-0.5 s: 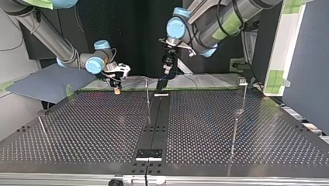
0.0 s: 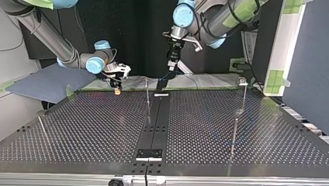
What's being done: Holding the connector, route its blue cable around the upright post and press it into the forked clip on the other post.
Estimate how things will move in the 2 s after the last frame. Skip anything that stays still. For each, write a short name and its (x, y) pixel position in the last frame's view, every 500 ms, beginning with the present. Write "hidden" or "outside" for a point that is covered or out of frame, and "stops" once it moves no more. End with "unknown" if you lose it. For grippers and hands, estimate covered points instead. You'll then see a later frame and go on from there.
robot's left gripper: (171, 67) (173, 62) (176, 57) (183, 48) (187, 39)

